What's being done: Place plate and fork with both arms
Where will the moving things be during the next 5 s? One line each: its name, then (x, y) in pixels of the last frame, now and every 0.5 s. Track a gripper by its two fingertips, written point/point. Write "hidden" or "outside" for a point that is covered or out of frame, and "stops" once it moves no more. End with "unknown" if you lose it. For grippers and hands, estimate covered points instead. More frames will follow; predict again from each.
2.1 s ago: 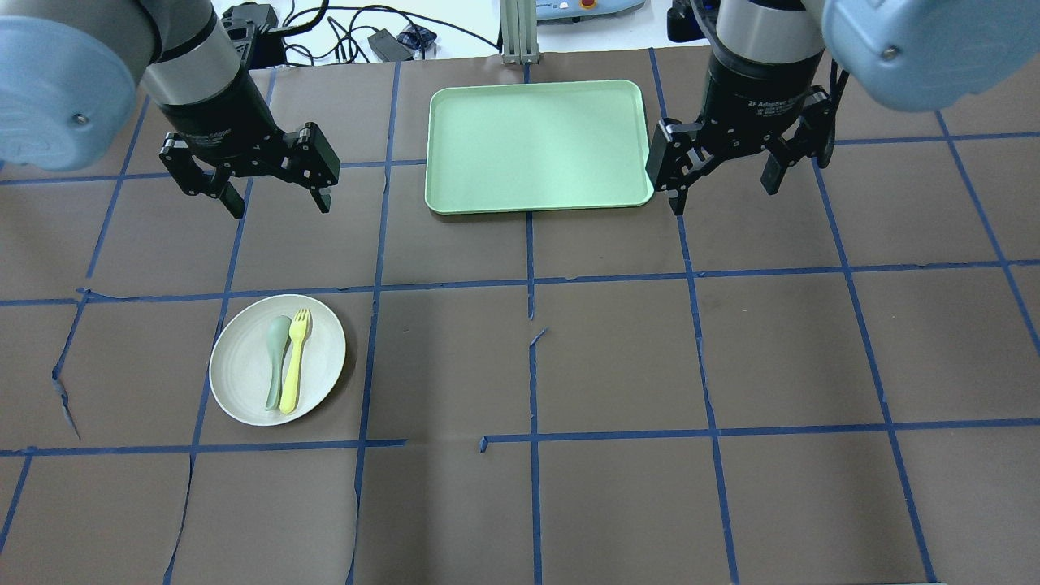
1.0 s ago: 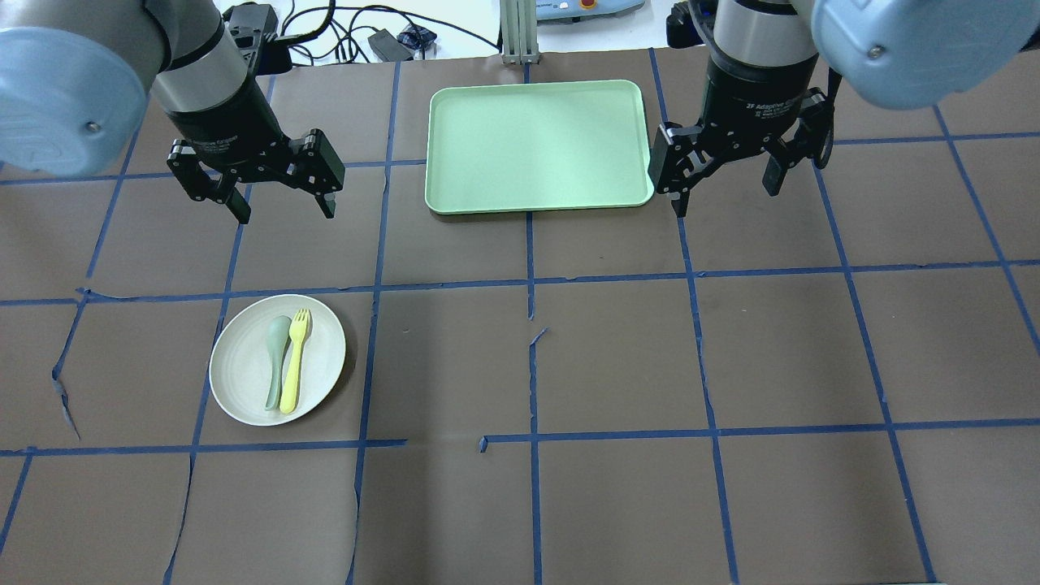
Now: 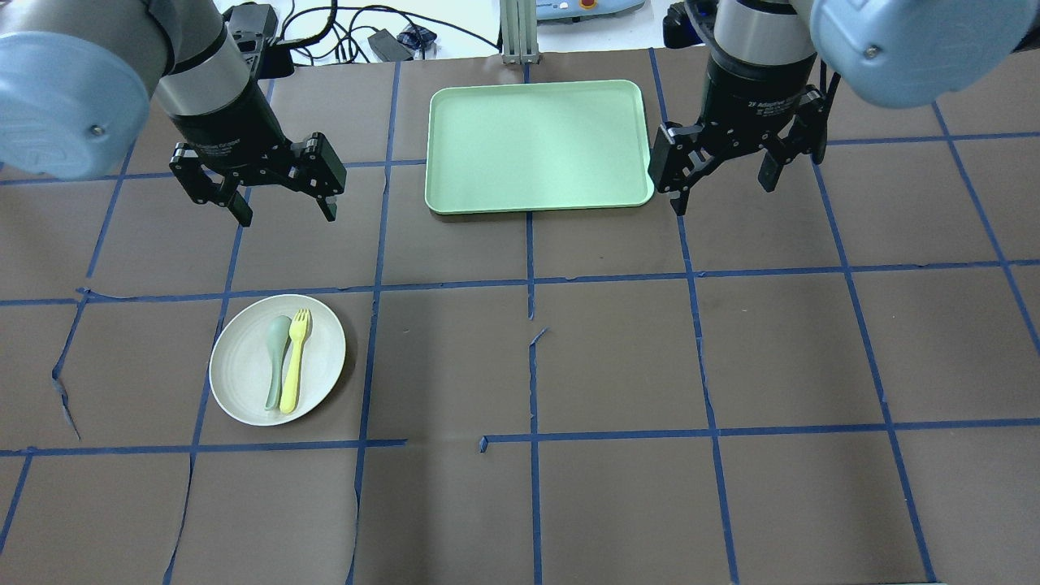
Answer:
white round plate: (278, 359) (278, 359) (278, 359) (278, 359) (278, 359) (278, 359) (278, 359) (278, 359) (278, 360) (277, 349) (288, 306)
yellow plastic fork: (296, 361) (296, 361) (296, 361) (296, 361) (296, 361) (296, 361) (296, 361) (296, 361) (295, 361) (293, 352) (304, 312)
pale green spoon: (276, 359) (276, 359) (276, 359) (276, 359) (276, 359) (276, 359) (276, 359) (276, 359) (276, 360) (275, 349) (286, 307)
robot's left gripper: (254, 222)/(331, 216) (252, 222)/(329, 216) (247, 215)/(324, 209) (216, 218)/(293, 207) (142, 256)/(213, 240) (157, 323)/(219, 310) (172, 369)/(227, 355) (190, 386)/(239, 372) (216, 388)/(232, 383) (215, 370)/(221, 369) (214, 332)/(217, 331)

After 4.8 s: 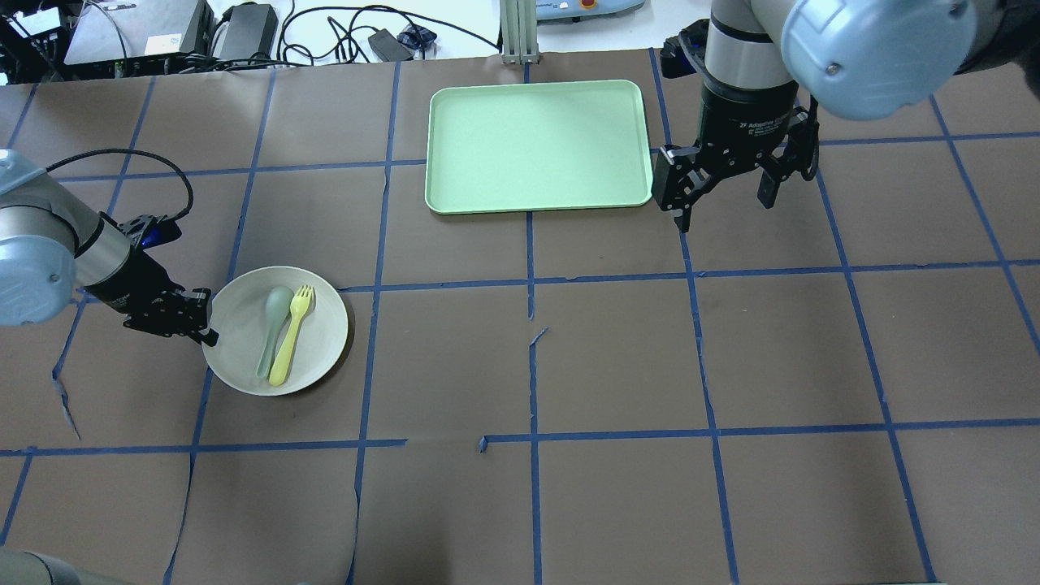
white round plate: (275, 330) (314, 257) (378, 186) (451, 135) (499, 113) (531, 123) (541, 136) (536, 142) stops
yellow plastic fork: (291, 336) (330, 262) (393, 190) (464, 140) (510, 118) (539, 128) (549, 140) (545, 147) stops
pale green spoon: (273, 330) (311, 260) (375, 192) (448, 145) (495, 123) (525, 132) (534, 144) (531, 150) stops
robot's left gripper: (213, 343)/(216, 342) (222, 295)/(225, 294) (323, 212)/(325, 211) (397, 165)/(399, 163) (451, 141)/(453, 139) (481, 150)/(483, 148) (488, 159)/(490, 158) (482, 165)/(485, 163) (456, 149)/(486, 135) (364, 153)/(420, 139) (273, 188)/(337, 184)
robot's right gripper: (684, 226)/(761, 204) (696, 221)/(773, 197) (703, 219)/(782, 194) (706, 219)/(785, 194) (702, 222)/(781, 198) (701, 225)/(780, 200) (703, 223)/(782, 199) (702, 221)/(781, 197) (689, 200)/(767, 179) (639, 175)/(708, 164) (609, 161)/(672, 154)

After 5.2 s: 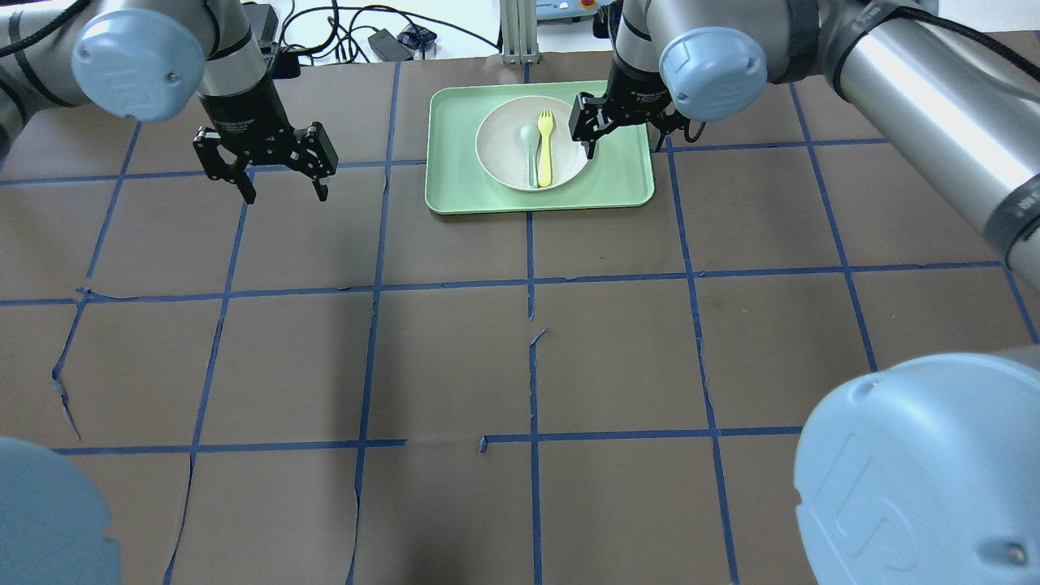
robot's left gripper: (255, 203)/(321, 199) (242, 229)/(310, 228) (236, 232)/(305, 231) (238, 236)/(307, 235) (240, 241)/(309, 240) (243, 247)/(311, 246) (243, 250)/(311, 248) (243, 250)/(311, 249) (241, 251)/(308, 250) stops
robot's right gripper: (591, 153)/(651, 148) (552, 165)/(607, 162) (544, 141)/(585, 139) (542, 140)/(569, 142) (541, 150)/(566, 153) (541, 159)/(567, 162) (541, 160)/(568, 163) (539, 160)/(568, 163) (539, 163)/(568, 166) stops

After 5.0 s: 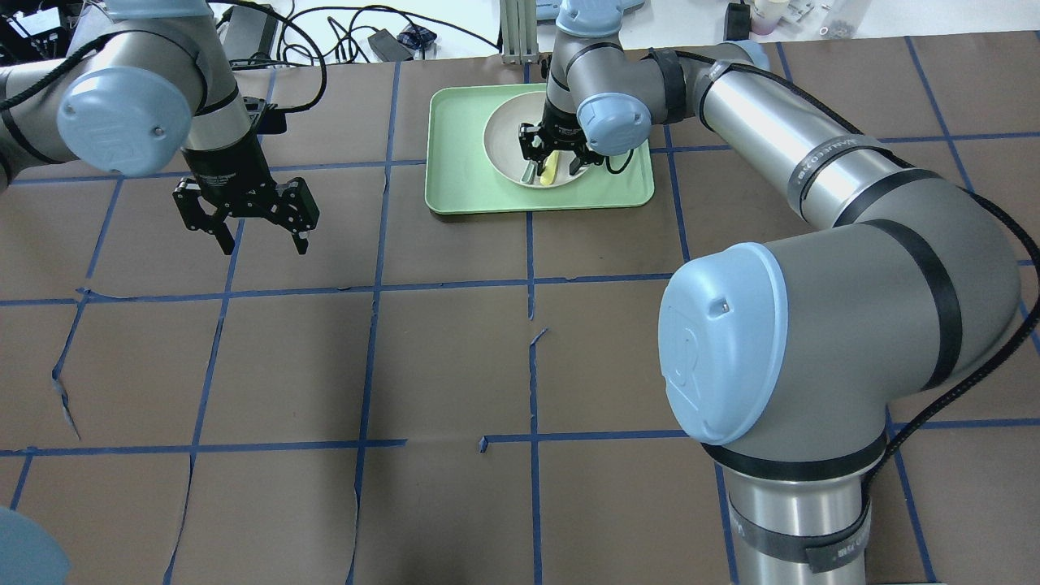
yellow plastic fork: (554, 146) (555, 146) (559, 146) (557, 142) (571, 118) (632, 116) (653, 144) (644, 143) (629, 156) stops
robot's left gripper: (234, 252)/(302, 251) (227, 251)/(295, 249) (218, 249)/(286, 248) (216, 248)/(283, 247) (215, 247)/(282, 246) (215, 248)/(283, 246) (219, 255)/(287, 253) (222, 260)/(289, 258) (223, 261)/(289, 259) (215, 260)/(282, 258) (205, 232)/(275, 229)
robot's right gripper: (542, 169)/(573, 172) (541, 168)/(572, 170) (547, 168)/(567, 168) (549, 167)/(555, 167) (565, 140)/(571, 140) (645, 145)/(652, 144) (664, 171)/(670, 169) (653, 165)/(659, 163) (634, 174)/(643, 172) (618, 174)/(659, 165) (620, 165)/(681, 152)

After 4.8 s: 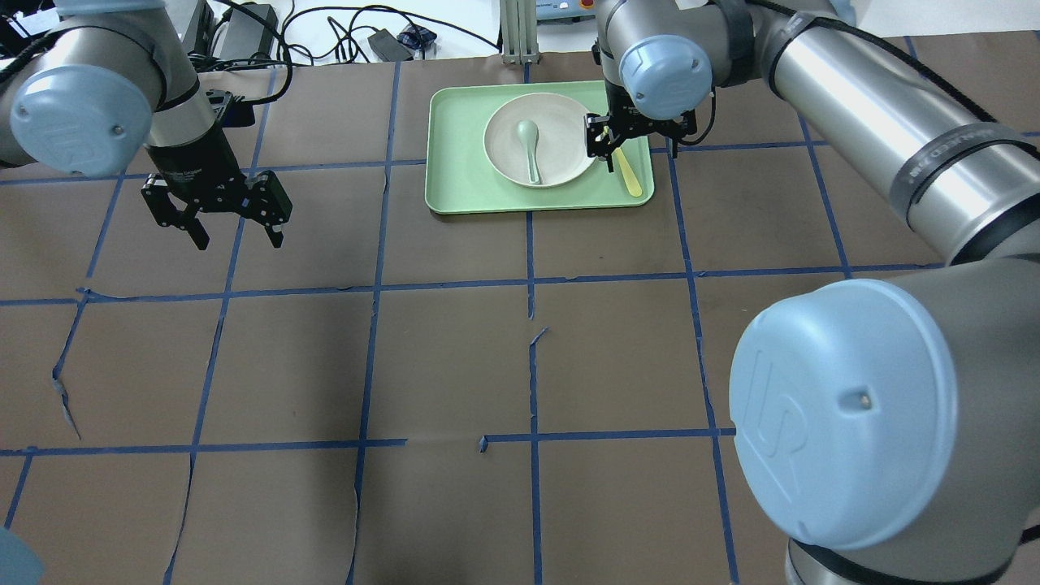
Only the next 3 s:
robot's left gripper: (209, 246)/(277, 244) (192, 200)/(266, 196) (192, 190)/(269, 179) (205, 209)/(281, 194) (226, 214)/(302, 204) (259, 205)/(336, 195) (258, 194)/(337, 191)
robot's right gripper: (615, 166)/(673, 155) (644, 163)/(715, 149) (688, 165)/(773, 149) (692, 187)/(778, 175) (684, 186)/(767, 175) (683, 185)/(766, 174) (674, 179)/(757, 170)

